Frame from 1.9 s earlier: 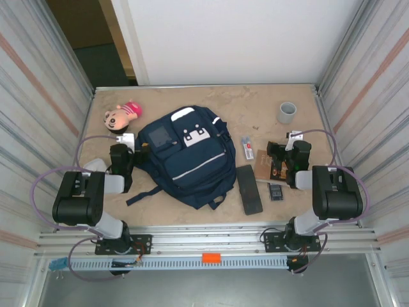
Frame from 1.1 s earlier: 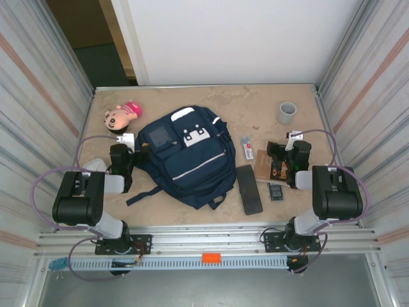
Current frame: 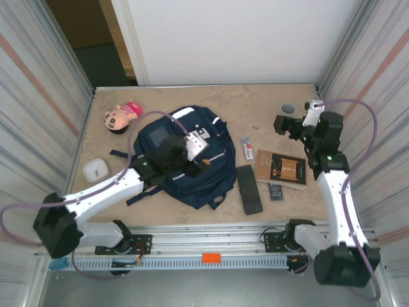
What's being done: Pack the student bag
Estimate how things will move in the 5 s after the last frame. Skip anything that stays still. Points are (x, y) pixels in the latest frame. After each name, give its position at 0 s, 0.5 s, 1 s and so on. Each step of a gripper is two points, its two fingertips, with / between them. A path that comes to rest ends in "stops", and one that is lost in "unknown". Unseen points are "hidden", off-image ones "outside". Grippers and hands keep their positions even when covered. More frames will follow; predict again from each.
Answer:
robot's left gripper: (192, 145)/(207, 161) (212, 155)/(224, 169) (218, 166)/(218, 166) (205, 158)/(205, 158) (195, 148)/(195, 149) (181, 137)/(181, 138) (181, 138)/(181, 138) (179, 140)/(179, 141) (179, 139)/(179, 140) (185, 133)/(185, 133) (199, 129)/(200, 130)
robot's right gripper: (279, 117)/(301, 119) (263, 146)/(278, 154) (258, 149)/(271, 160) (244, 148)/(255, 159) (238, 147)/(251, 152) (234, 155)/(247, 149) (221, 152)/(227, 144) (222, 158)/(224, 153) (226, 155)/(226, 155) (222, 160)/(222, 160) (219, 166)/(219, 166)

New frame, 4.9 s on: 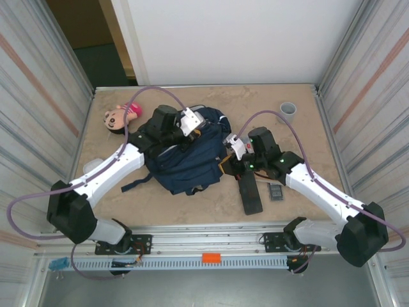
navy blue backpack: (187, 153) (186, 146) (188, 146) (190, 145) (187, 148) (184, 150) (183, 148) stops
robot's left gripper: (197, 131)/(198, 132) (204, 128)/(204, 128) (203, 123)/(204, 123) (203, 126)/(203, 126) (197, 124)/(198, 125) (176, 118)/(185, 124) (180, 165)/(191, 170) (182, 170)/(192, 172) (182, 169)/(185, 170) (179, 169)/(179, 169) (177, 168)/(183, 168)
robot's right gripper: (219, 166)/(219, 166) (210, 168)/(210, 167) (197, 164)/(201, 165) (219, 140)/(228, 151) (208, 139)/(208, 139) (202, 141)/(202, 141) (199, 139)/(199, 139) (198, 139)/(198, 139) (196, 138)/(196, 139) (200, 141)/(200, 141) (202, 138)/(203, 139)

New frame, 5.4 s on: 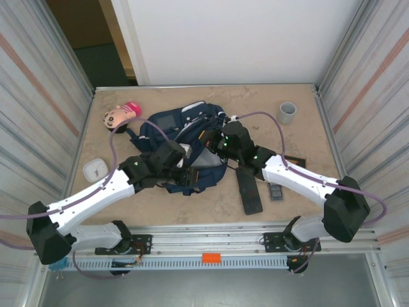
navy blue backpack: (185, 146) (185, 145) (186, 146) (190, 145) (194, 145) (198, 145) (199, 147) (197, 152) (205, 153) (198, 154) (186, 148)
robot's left gripper: (185, 174)/(195, 176) (184, 172)/(186, 172) (187, 171)/(187, 171) (182, 171)/(182, 171) (175, 167)/(175, 167) (176, 166)/(176, 166) (162, 164)/(162, 164) (149, 146)/(155, 146) (154, 129)/(171, 145) (182, 130)/(192, 146) (169, 132)/(172, 136)
robot's right gripper: (201, 137)/(201, 137) (198, 137)/(199, 138) (199, 139)/(200, 139) (208, 138)/(208, 138) (209, 135)/(214, 140) (201, 148)/(201, 149) (218, 126)/(218, 127) (211, 114)/(211, 115) (209, 114)/(210, 115) (202, 121)/(202, 122) (192, 122)/(193, 123)

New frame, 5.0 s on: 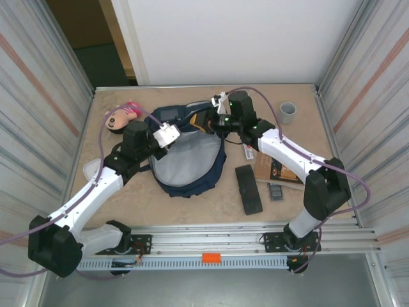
robot's left gripper: (170, 132)/(173, 136) (160, 147)/(170, 164) (160, 154)/(175, 163) (179, 140)/(193, 148) (174, 154)/(188, 161) (201, 135)/(213, 144) (255, 148)/(262, 159) (264, 168)/(269, 179) stops
robot's right gripper: (192, 122)/(193, 122) (197, 148)/(203, 154) (210, 164)/(220, 171) (217, 143)/(226, 148) (205, 159)/(214, 163) (252, 129)/(259, 137) (307, 157)/(306, 171) (291, 170)/(290, 186) (283, 175)/(283, 190) (287, 172)/(287, 187) (294, 156)/(295, 170)

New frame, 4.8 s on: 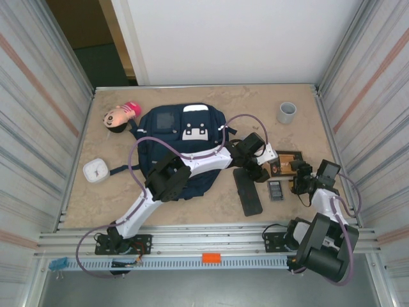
brown and black book: (279, 165) (279, 164) (279, 164) (275, 160) (272, 157) (269, 153) (270, 154) (270, 155) (271, 156) (272, 153) (271, 148)
robot's left gripper: (263, 166)/(268, 177) (263, 165)/(268, 177) (258, 151)/(266, 159) (266, 145)/(275, 154) (260, 152)/(268, 160) (257, 146)/(266, 153) (253, 146)/(263, 152) (255, 146)/(264, 152) (255, 151)/(264, 156) (261, 145)/(269, 147) (265, 148)/(268, 148)
robot's right gripper: (289, 166)/(290, 180) (292, 162)/(293, 177) (292, 168)/(293, 182) (289, 167)/(291, 177) (291, 146)/(293, 155) (286, 152)/(292, 161) (279, 168)/(281, 170) (280, 169)/(281, 170) (280, 171)/(280, 172) (279, 172)/(279, 172) (276, 168)/(277, 170)

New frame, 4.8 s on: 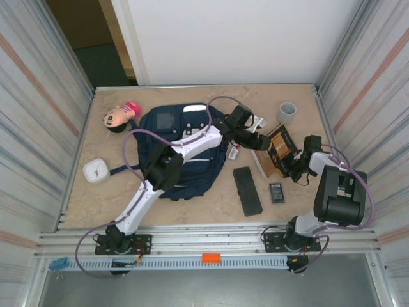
brown and black book: (274, 152) (265, 143) (253, 127) (232, 119) (222, 123) (224, 126) (226, 126) (226, 123) (222, 137) (207, 159) (205, 155)
robot's left gripper: (264, 147)/(272, 148) (256, 149)/(259, 150) (242, 120)/(244, 121) (215, 130)/(217, 131) (202, 135)/(203, 137) (211, 143)/(212, 145) (208, 139)/(209, 141) (202, 135)/(203, 137) (184, 136)/(195, 154) (182, 147)/(189, 172) (188, 166)/(188, 169)
robot's right gripper: (276, 170)/(276, 170) (278, 156)/(284, 164) (289, 128)/(298, 137) (254, 124)/(265, 127) (240, 133)/(251, 132) (229, 143)/(239, 140) (221, 152)/(223, 144) (226, 144)/(227, 142) (231, 150)/(232, 148) (228, 170)/(228, 167) (226, 164)/(229, 145)

